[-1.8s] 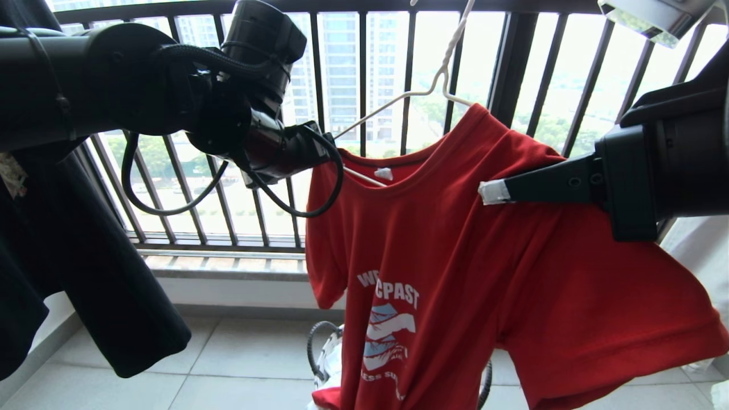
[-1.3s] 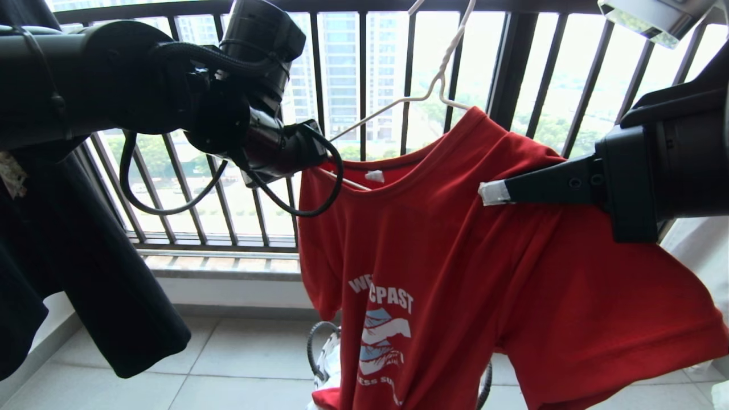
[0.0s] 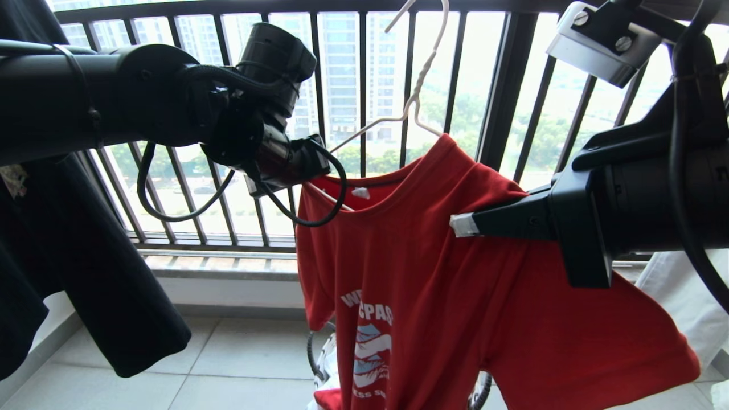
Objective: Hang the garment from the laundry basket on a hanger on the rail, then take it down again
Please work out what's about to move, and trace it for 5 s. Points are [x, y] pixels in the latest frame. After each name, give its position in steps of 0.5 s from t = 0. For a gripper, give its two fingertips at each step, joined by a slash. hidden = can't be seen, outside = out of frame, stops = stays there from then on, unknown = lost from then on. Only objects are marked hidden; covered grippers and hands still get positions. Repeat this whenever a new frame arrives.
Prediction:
red printed T-shirt: [465, 296] [456, 298] [464, 295] [466, 295] [461, 296] [455, 298] [436, 296] [411, 287] [390, 277] [387, 271] [386, 266]
white wire hanger: [417, 166] [414, 172] [417, 166] [418, 165] [416, 166] [410, 172] [394, 178] [378, 174] [365, 167] [363, 160] [363, 154]
robot's left gripper: [315, 177]/[317, 176] [311, 179]/[326, 174] [295, 183]/[338, 168] [295, 180]/[327, 169] [310, 175]/[312, 174] [309, 172]/[312, 171] [318, 172]/[320, 171] [314, 148]/[317, 147] [305, 122]/[308, 120] [316, 131]/[319, 129] [282, 127]/[337, 96]
robot's right gripper: [456, 225]/[460, 222] [456, 222]/[461, 219] [460, 221]/[464, 217] [461, 220]/[465, 217] [461, 220]/[465, 217] [455, 224]/[459, 220] [437, 229]/[441, 226] [406, 214]/[411, 212] [402, 221]/[406, 218] [401, 214]/[405, 211] [402, 213]/[406, 210]

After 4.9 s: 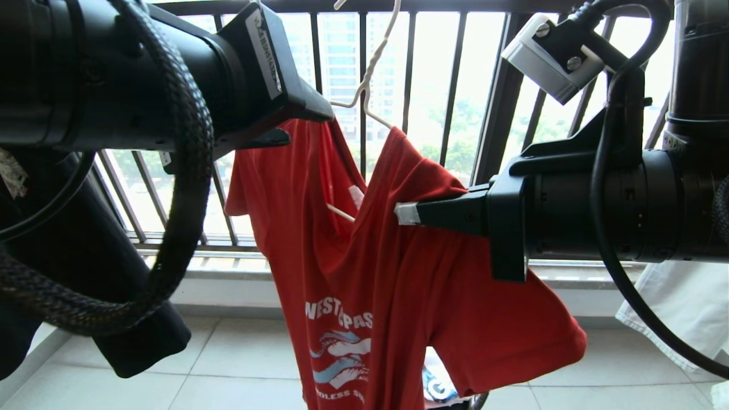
red printed T-shirt: [391, 269] [376, 257] [396, 247] [468, 219] [524, 199] [557, 192] [575, 203] [585, 215] [583, 229] [584, 249] [586, 270]
white wire hanger: [366, 158] [360, 142] [389, 126] [456, 85] [531, 52] [601, 38] [644, 55] [673, 70] [674, 92] [672, 126] [670, 157]
robot's left gripper: [290, 128]/[332, 105] [247, 102]/[306, 59] [244, 62]/[247, 59] [238, 72]/[242, 69] [209, 63]/[212, 60] [210, 68]/[213, 66] [214, 73]/[217, 71] [212, 71]/[215, 69] [205, 67]/[208, 65] [185, 53]/[188, 50] [149, 28]/[152, 25]
robot's right gripper: [403, 213]/[407, 210] [397, 205]/[401, 202] [421, 195]/[425, 192] [489, 116]/[493, 115] [579, 107]/[582, 107] [684, 105]/[686, 104] outside outside outside outside outside

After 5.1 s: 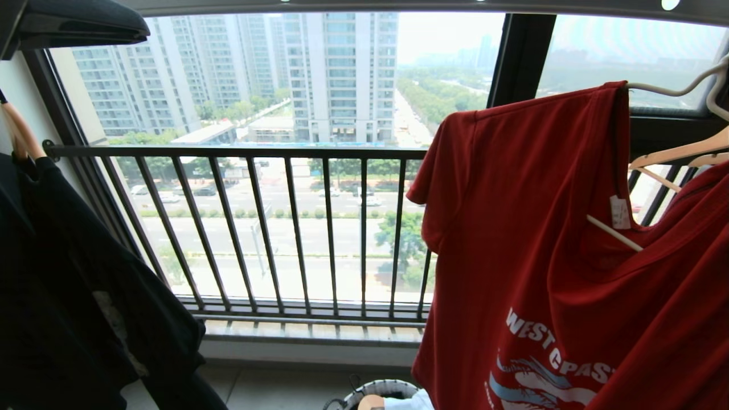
red printed T-shirt: [587, 276] [589, 273] [562, 273] [532, 273] [488, 271] [479, 262] [481, 255] [468, 263] [478, 272] [483, 277] [480, 278]
white wire hanger: [670, 165] [672, 163] [608, 159] [540, 155] [484, 150] [478, 144] [479, 139] [466, 149] [470, 156] stops
robot's left gripper: [145, 24]/[147, 21] [131, 15]/[133, 12] [114, 3]/outside outside [114, 18]/[116, 15] [115, 22]/[117, 19] [106, 17]/[109, 14] [93, 15]/[96, 12] [92, 16]/[95, 13] [108, 30]/[110, 27] [111, 33]/[114, 30]
robot's right gripper: outside outside [689, 246]/[689, 243] [565, 220]/[568, 218] [498, 218]/[502, 216] [492, 198]/[497, 197] [490, 186]/[495, 185] [477, 199]/[482, 198] [470, 212]/[488, 207] [488, 261]/[528, 244] [498, 322]/[545, 294]

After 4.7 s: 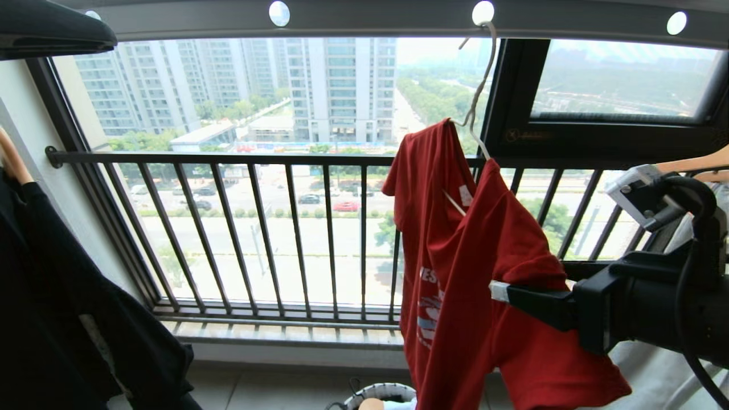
red printed T-shirt: [483, 279] [478, 277] [473, 275] [479, 279] [483, 286] [480, 285] [483, 285] [478, 283] [482, 283] [490, 285] [497, 287]
white wire hanger: [470, 161] [468, 159] [466, 157] [469, 158] [475, 161] [478, 163] [478, 164] [472, 160] [476, 160] [483, 162] [487, 164]
robot's left gripper: [111, 32]/[113, 29] [111, 33]/[114, 30] [109, 31]/[112, 28] [102, 27]/[105, 24] [93, 19]/[96, 16] [89, 15]/[92, 12] [85, 12]/[87, 9] [161, 61]/[164, 59] [232, 114]/[235, 113] [235, 127]/[238, 126] [233, 125]/[236, 124]
robot's right gripper: [495, 290]/[540, 267] [500, 345]/[548, 313] [511, 351]/[545, 327] [533, 357]/[536, 355] [548, 380]/[550, 378] [557, 404]/[559, 402] [557, 398]/[574, 384] outside/[657, 377] [707, 326]/outside [668, 204]/[669, 203] [568, 172]/[603, 151]

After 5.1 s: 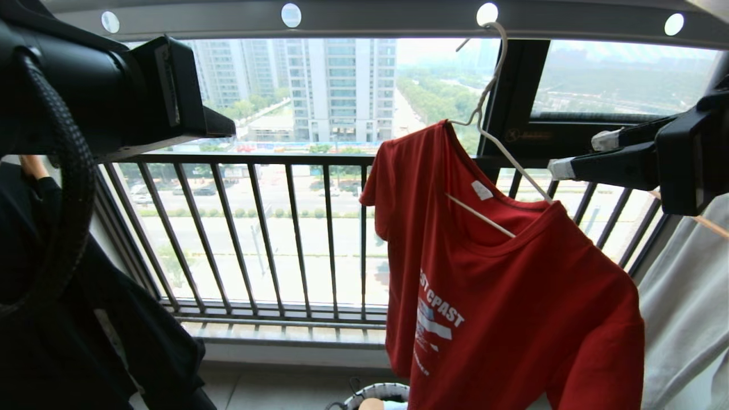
red printed T-shirt: [498, 287] [480, 286] [474, 285] [469, 284] stops
white wire hanger: [487, 164] [475, 163] [469, 162] [464, 161] [459, 159] stops
robot's left gripper: [232, 124]/[235, 123] [226, 118]/[229, 117] [227, 119]/[230, 118] [284, 159]/[287, 159] [348, 205]/[358, 205] [342, 199]/[387, 195] [355, 183]/[412, 175] [345, 167]/[405, 165] [345, 176]/[408, 175] [349, 170]/[414, 168] [355, 166]/[419, 165]
robot's right gripper: [555, 172]/[593, 148] [477, 172]/[530, 140] [449, 173]/[488, 150] [460, 166]/[463, 165] stops

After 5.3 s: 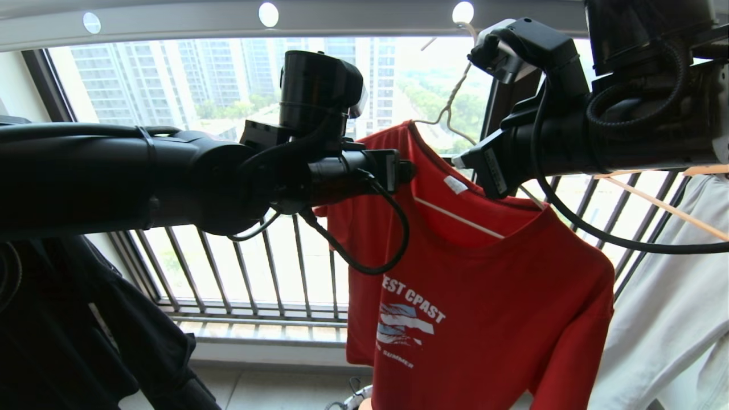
red printed T-shirt: [466, 285] [465, 285] [460, 284] [454, 283] [451, 279] [448, 275] [459, 282] [466, 285] [468, 285] [486, 290] [503, 295]
white wire hanger: [456, 158] [456, 158] [455, 158] [453, 158] [453, 157] [452, 156] [454, 158] [455, 159] [454, 161] [469, 161] [482, 162]
robot's left gripper: [353, 166]/[415, 164] [340, 155]/[397, 152] [360, 153]/[369, 153] [349, 140]/[351, 140] [327, 134]/[329, 133] [327, 134]/[329, 133] [312, 138]/[346, 129] [293, 143]/[353, 127] [244, 88]/[260, 79] [167, 117]/[169, 116] [128, 219]/[131, 219]
robot's right gripper: [458, 163]/[461, 161] [460, 162]/[463, 160] [460, 162]/[462, 160] [459, 163]/[462, 162] [460, 163]/[462, 161] [461, 162]/[464, 160] [461, 162]/[464, 161] [459, 163]/[462, 162] [458, 166]/[461, 164] [462, 172]/[491, 151] [591, 198]/[639, 152]

